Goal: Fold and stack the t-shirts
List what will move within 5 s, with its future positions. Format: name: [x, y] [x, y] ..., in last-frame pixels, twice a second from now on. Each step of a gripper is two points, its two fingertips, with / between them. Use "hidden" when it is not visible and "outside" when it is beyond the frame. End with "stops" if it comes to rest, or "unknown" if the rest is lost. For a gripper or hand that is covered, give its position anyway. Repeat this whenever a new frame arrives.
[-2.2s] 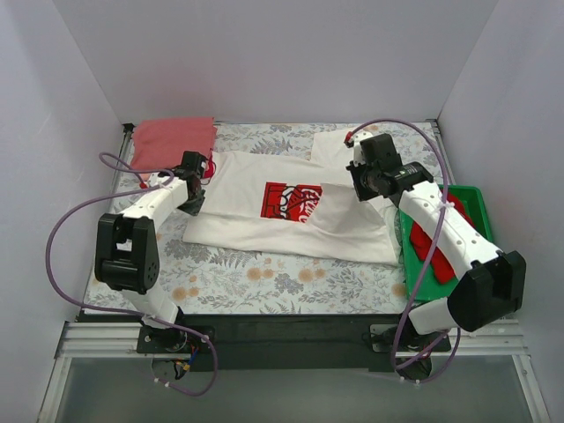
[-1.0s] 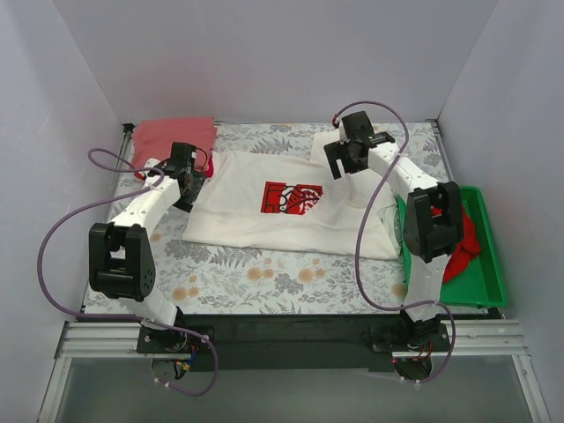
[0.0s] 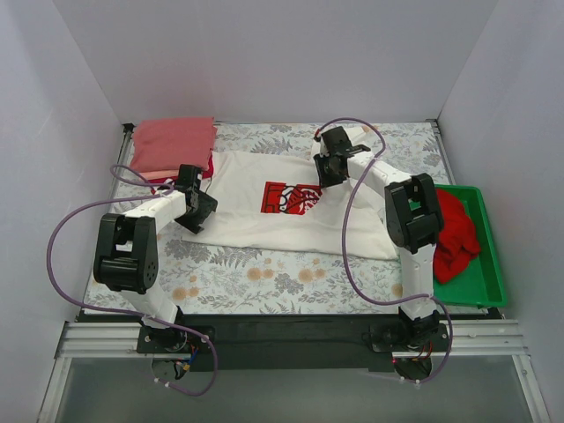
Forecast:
white t-shirt with red print: [298, 201] [298, 201] [298, 203] [298, 210] [298, 218] [293, 231] [290, 246] stops
robot's left gripper: [202, 228]/[213, 212] [202, 228]/[212, 212] [201, 228]/[212, 212] [198, 227]/[209, 211] [209, 218]/[220, 203] [205, 253]/[214, 236] [196, 288]/[206, 267] [184, 246]/[197, 216] [181, 207]/[192, 187] [183, 208]/[191, 194] [184, 206]/[188, 200]
robot's right gripper: [320, 187]/[326, 185] [324, 186]/[324, 186] [316, 182]/[316, 182] [307, 183]/[332, 181] [322, 222]/[348, 220] [321, 251]/[347, 246] [318, 274]/[344, 268] [320, 245]/[348, 239] [329, 240]/[358, 235] stops

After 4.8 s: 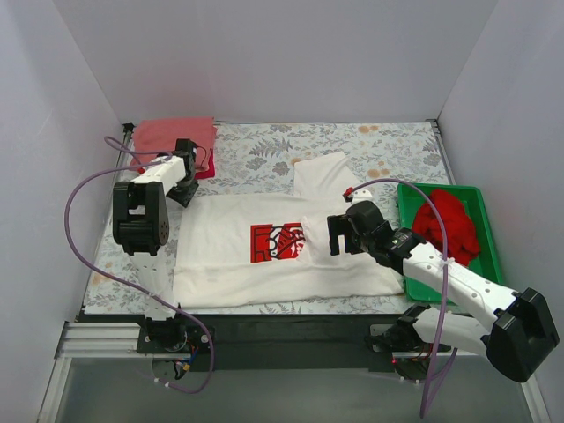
robot's right gripper: [331, 243]/[359, 237] [337, 221]/[367, 220] [325, 155]/[350, 153] [309, 164]/[331, 161] [306, 154]/[327, 156] [310, 146]/[332, 147] [318, 139]/[340, 140] [322, 145]/[337, 144] [322, 151]/[332, 150] [325, 153]/[339, 150] [323, 156]/[323, 156]

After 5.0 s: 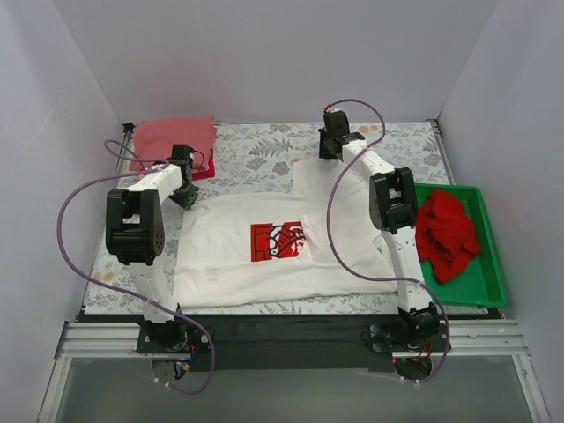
white t-shirt with red print: [290, 245] [290, 245] [288, 247] [286, 251] [285, 256] [285, 258] [285, 260] [285, 261] [285, 261] [285, 261] [285, 254]
robot's left gripper: [189, 208]/[190, 206] [189, 207]/[190, 205] [187, 212]/[188, 210] [181, 214]/[181, 212] [178, 220]/[179, 218] [179, 231]/[179, 229] [175, 232]/[176, 230] [173, 253]/[177, 243] [173, 235]/[180, 214] [201, 239]/[215, 222] [198, 248]/[210, 229]
robot's right gripper: [323, 155]/[323, 155] [322, 155]/[322, 155] [335, 172]/[335, 172] [353, 187]/[353, 187] [360, 206]/[360, 206] [358, 236]/[358, 236] [360, 250]/[360, 250] [353, 269]/[354, 268] [343, 260]/[368, 256] [336, 256]/[362, 256] [341, 236]/[367, 239]

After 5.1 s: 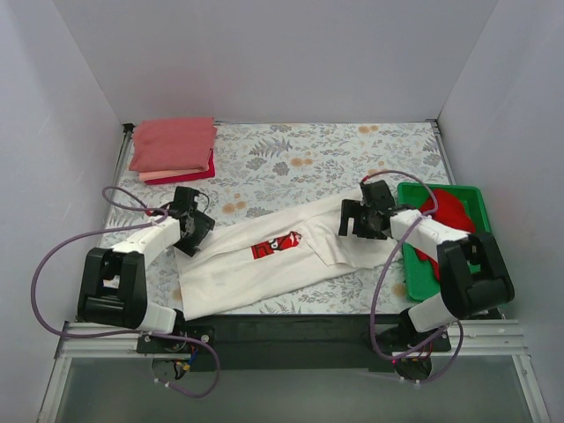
white t-shirt with red print: [285, 252] [285, 224] [285, 225] [285, 227] [285, 227] [285, 227] [285, 227] [285, 227] [286, 233] [287, 236] [290, 219]
robot's left gripper: [198, 249]/[210, 230] [214, 264]/[229, 248] [248, 289]/[270, 281] [241, 288]/[272, 279] [219, 303]/[245, 290] [233, 305]/[245, 299] [237, 307]/[239, 306] [237, 307]/[239, 306] [238, 312]/[240, 311] [243, 300]/[244, 299] [256, 250]/[258, 249]
robot's right gripper: [341, 233]/[367, 235] [316, 172]/[339, 168] [288, 163]/[307, 152] [294, 144]/[315, 132] [301, 236]/[323, 224] [299, 295]/[320, 281] [300, 328]/[318, 307] [310, 320]/[314, 315] [310, 323]/[310, 323] [309, 312]/[309, 312] [316, 264]/[316, 264]

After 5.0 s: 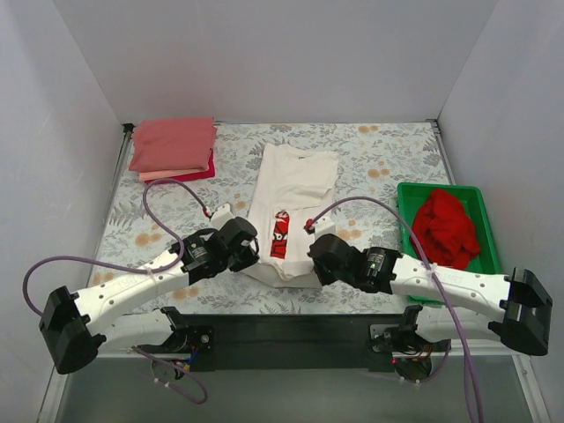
white t-shirt with red print: [290, 219] [290, 210] [290, 207] [290, 205] [290, 205] [290, 205] [290, 205] [291, 206] [290, 218] [288, 229] [284, 227]
robot's left gripper: [255, 257]/[257, 256] [256, 216]/[257, 215] [260, 201]/[262, 201] [259, 201]/[261, 200] [246, 199]/[270, 190] [236, 220]/[261, 207] [233, 254]/[250, 244] [243, 252]/[244, 251] [241, 264]/[242, 263] [234, 252]/[235, 251] [226, 230]/[227, 229]
robot's right gripper: [316, 269]/[316, 269] [318, 240]/[318, 240] [319, 226]/[319, 226] [318, 221]/[318, 221] [314, 211]/[328, 207] [313, 221]/[337, 215] [314, 262]/[334, 258] [314, 263]/[325, 261] [318, 274]/[318, 274] [323, 280]/[323, 280] [321, 256]/[321, 256]

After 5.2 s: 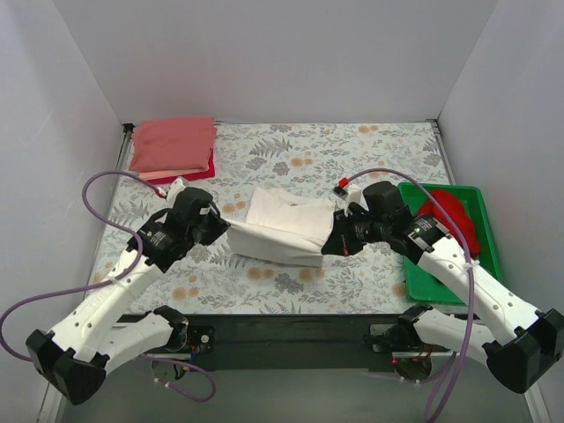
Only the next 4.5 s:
robot's left gripper: [226, 224]/[228, 223] [234, 198]/[235, 197] [242, 183]/[244, 182] [252, 183]/[254, 182] [241, 190]/[265, 175] [251, 228]/[274, 212] [254, 241]/[277, 227] [228, 241]/[254, 225] [231, 233]/[253, 222] [259, 224]/[261, 223]
robot's right gripper: [322, 250]/[322, 250] [324, 225]/[324, 225] [326, 209]/[326, 209] [330, 207]/[331, 207] [322, 199]/[338, 201] [300, 208]/[316, 211] [302, 201]/[319, 204] [321, 205]/[340, 201] [335, 221]/[356, 216] [337, 228]/[358, 225]

